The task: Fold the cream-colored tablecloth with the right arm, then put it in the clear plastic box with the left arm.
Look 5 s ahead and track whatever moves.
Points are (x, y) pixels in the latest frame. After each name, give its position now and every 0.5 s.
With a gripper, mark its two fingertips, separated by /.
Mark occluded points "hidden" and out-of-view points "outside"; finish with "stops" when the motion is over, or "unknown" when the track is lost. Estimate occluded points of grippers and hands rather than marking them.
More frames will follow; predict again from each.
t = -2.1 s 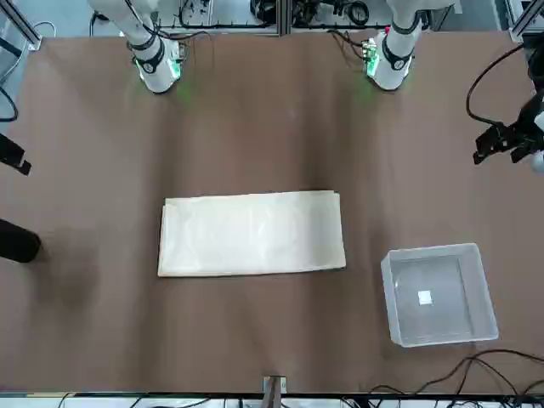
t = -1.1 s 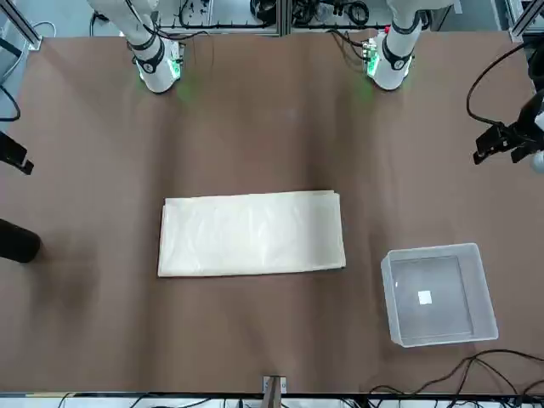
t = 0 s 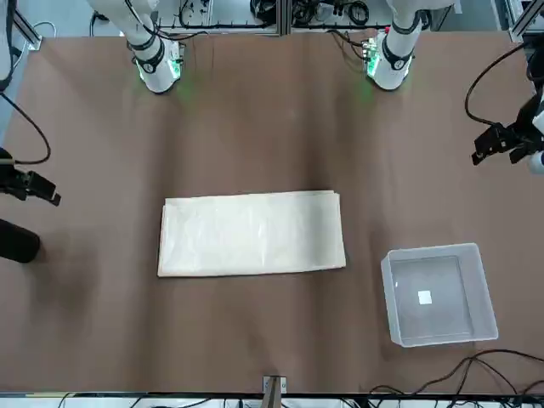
left gripper: (58, 205)/(60, 197) (71, 212)/(73, 205) (94, 220)/(94, 215) (108, 227)/(108, 223) (113, 227)/(112, 223) (125, 227)/(121, 223) (143, 231)/(140, 228) (156, 234)/(153, 232) (158, 234)/(156, 233) (170, 233)/(170, 233) (175, 235)/(177, 234)

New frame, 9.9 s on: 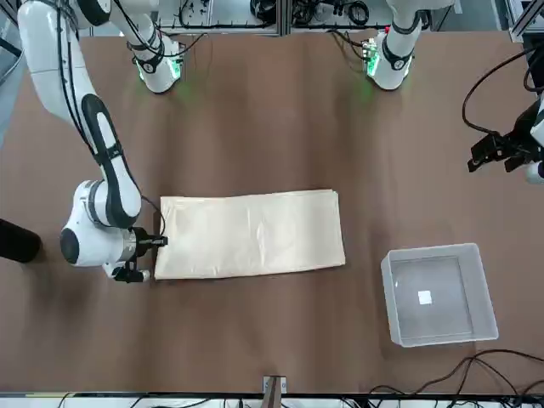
cream-colored tablecloth: (251, 235) (238, 239) (230, 236) (231, 233) (235, 231) (239, 229) (241, 224) (246, 222) (253, 222) (259, 223) (263, 224)
left gripper: (167, 241)/(167, 241) (156, 245)/(156, 245) (155, 234)/(155, 234) (165, 223)/(165, 223) (178, 215)/(178, 215) (188, 208)/(188, 208) (195, 200)/(195, 200) (208, 195)/(208, 195) (225, 192)/(225, 192) (235, 193)/(235, 193) (245, 191)/(245, 191)

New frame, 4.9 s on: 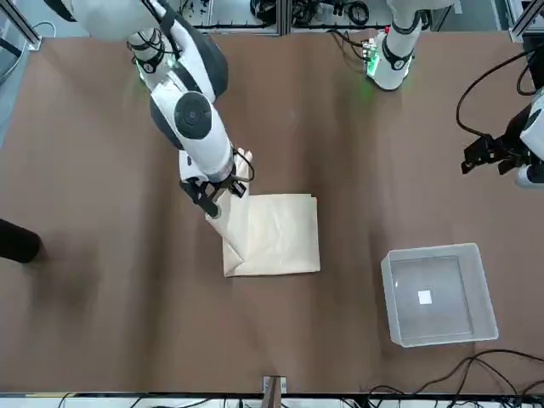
cream-colored tablecloth: (263, 224) (264, 224) (266, 225) (267, 226) (269, 227) (270, 229) stops
left gripper: (244, 191)/(244, 191) (250, 190)/(250, 190) (257, 186)/(257, 186) (264, 183)/(264, 183) (271, 184)/(271, 184) (276, 191)/(276, 191) (278, 196)/(278, 196) (278, 201)/(282, 197) (277, 207)/(284, 202) (258, 214)/(265, 210) (234, 221)/(241, 218)
right gripper: (464, 173)/(462, 165) (463, 173)/(462, 165) (463, 173)/(462, 165) (463, 173)/(462, 165) (463, 173)/(462, 165) (463, 173)/(462, 165) (463, 174)/(461, 166) (463, 174)/(461, 166) (462, 175)/(461, 166) (434, 181)/(433, 172) (400, 188)/(398, 179)

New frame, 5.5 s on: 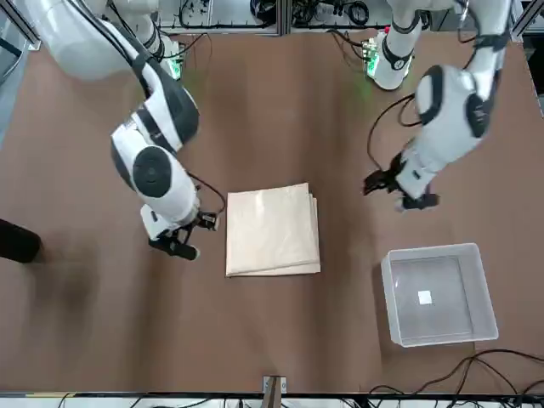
cream-colored tablecloth: (272, 231) (272, 231) (272, 231) (272, 231) (272, 231) (272, 231) (272, 232) (274, 231) (286, 227) (312, 218) (317, 215)
left gripper: (210, 228)/(217, 225) (182, 232)/(187, 229) (154, 236)/(159, 233) (130, 237)/(134, 236) (110, 238)/(114, 238) (92, 231)/(95, 232) (78, 219)/(81, 219) (65, 207)/(68, 203) (56, 198)/(58, 190) (51, 191)/(54, 184) (40, 198)/(43, 189)
right gripper: (365, 195)/(364, 186) (338, 212)/(337, 205) (315, 227)/(314, 221) (311, 233)/(308, 230) (305, 237)/(302, 235) (299, 240)/(296, 240) (297, 241)/(297, 241) (301, 240)/(300, 240) (311, 234)/(311, 234) (332, 224)/(332, 224) (335, 218)/(335, 218)

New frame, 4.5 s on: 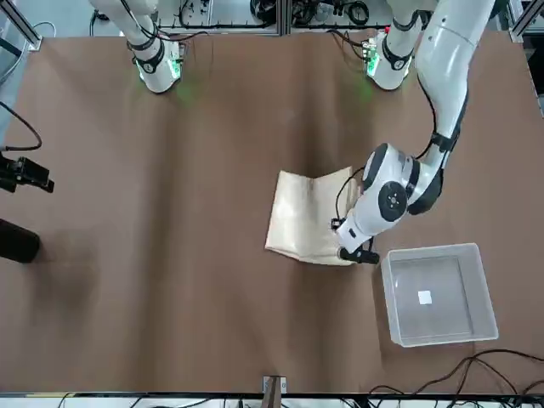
cream-colored tablecloth: (312, 218) (317, 215) (332, 217) (324, 216) (317, 214) stops
left gripper: (51, 191)/(54, 184) (40, 198)/(43, 189) (42, 200)/(44, 191) (33, 186)/(37, 178) (37, 172)/(40, 163) (38, 172)/(42, 163) stops
right gripper: (332, 224)/(332, 224) (335, 218)/(335, 218) (353, 217)/(353, 217) (337, 210)/(337, 210) (323, 208)/(323, 208) (316, 210)/(312, 210) (316, 211)/(306, 210) (322, 214)/(315, 212) (329, 218)/(324, 214) (333, 220)/(330, 216) (334, 221)/(330, 220)

